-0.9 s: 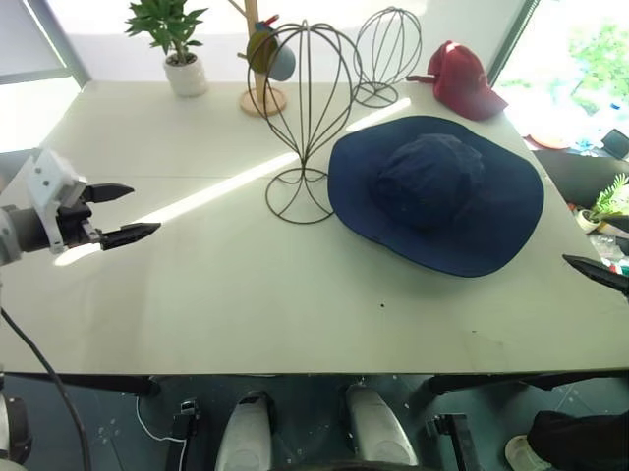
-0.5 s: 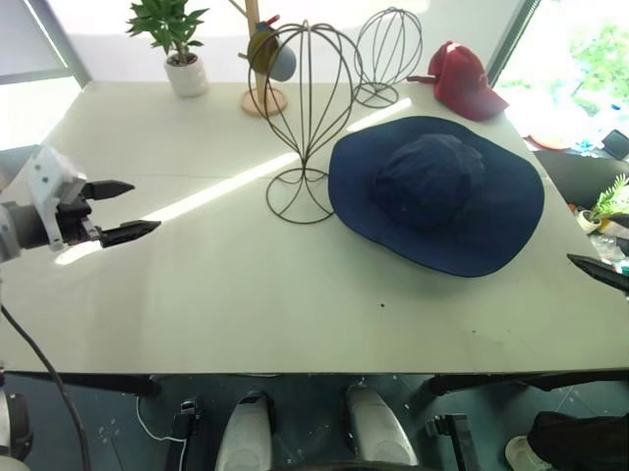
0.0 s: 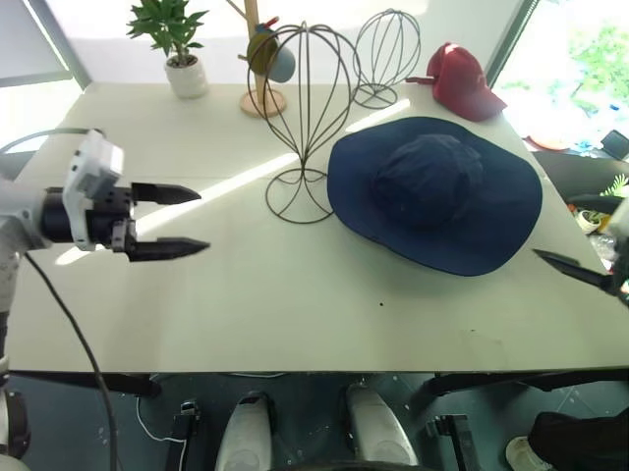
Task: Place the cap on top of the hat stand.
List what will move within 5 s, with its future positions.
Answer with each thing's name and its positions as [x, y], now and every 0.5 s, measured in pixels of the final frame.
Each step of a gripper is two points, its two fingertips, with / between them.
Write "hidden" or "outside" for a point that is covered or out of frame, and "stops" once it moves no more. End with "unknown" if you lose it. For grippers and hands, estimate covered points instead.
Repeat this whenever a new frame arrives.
navy blue wide-brim hat: [433, 192] [433, 192] [432, 191] [444, 189] [486, 149] [407, 64] [328, 13] [302, 80] [285, 96] [282, 100] [280, 101]
left gripper: [201, 197]/[210, 244] [253, 217]/[250, 267] [254, 213]/[254, 262] [258, 209]/[258, 259] [248, 190]/[255, 239] [190, 145]/[211, 192] [147, 133]/[177, 178] [125, 123]/[156, 166] [118, 117]/[149, 159] stops
right gripper: [567, 200]/[532, 249] [453, 244]/[426, 288] [428, 228]/[407, 258] [408, 224]/[402, 232] [454, 157]/[450, 163] [400, 33]/[396, 39] [331, 3]/[329, 9] [350, 69]/[351, 75] [355, 126]/[357, 131] [348, 137]/[350, 143] [350, 126]/[348, 174]

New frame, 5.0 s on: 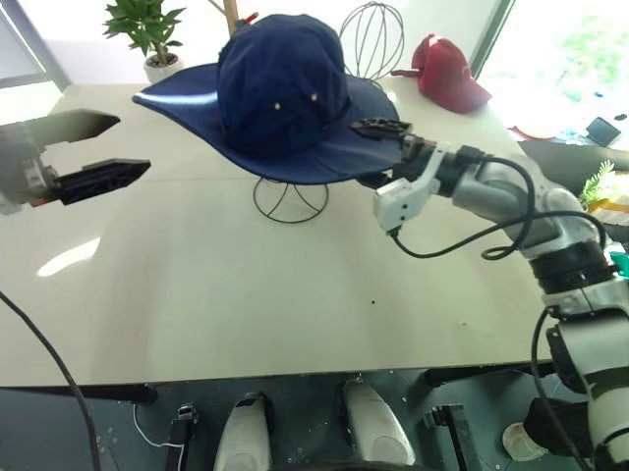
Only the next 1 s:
left gripper: [121, 120]/[151, 163] [122, 127]/[151, 171] [67, 124]/[100, 166]
right gripper: [350, 126]/[348, 174] [394, 148]/[390, 202] [536, 79]/[524, 127]

